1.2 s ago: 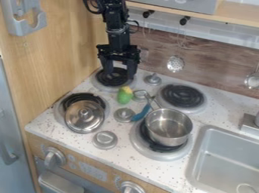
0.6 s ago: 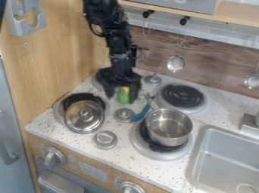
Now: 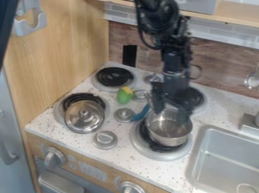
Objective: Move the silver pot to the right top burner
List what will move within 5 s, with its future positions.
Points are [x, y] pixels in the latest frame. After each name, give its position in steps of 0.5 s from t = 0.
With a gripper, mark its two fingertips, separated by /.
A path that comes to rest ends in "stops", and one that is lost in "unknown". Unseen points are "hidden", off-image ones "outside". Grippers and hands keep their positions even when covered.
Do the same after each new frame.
silver pot: [168, 126] [168, 126] [168, 126] [166, 125] [163, 124] [170, 110] [180, 95] [183, 91] [185, 91] stops
black robot gripper: [158, 113]/[181, 125] [172, 119]/[191, 136] [170, 131]/[187, 145] [172, 139]/[182, 148] [175, 140]/[179, 145] [185, 123]/[189, 127] [196, 106]/[199, 110] [198, 102]/[202, 106] [196, 99]/[203, 105] [191, 93]/[206, 103] [178, 85]/[198, 94]

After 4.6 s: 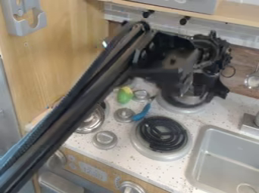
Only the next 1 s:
black robot gripper: [189, 91]/[206, 102] [175, 83]/[196, 92] [160, 75]/[185, 81]

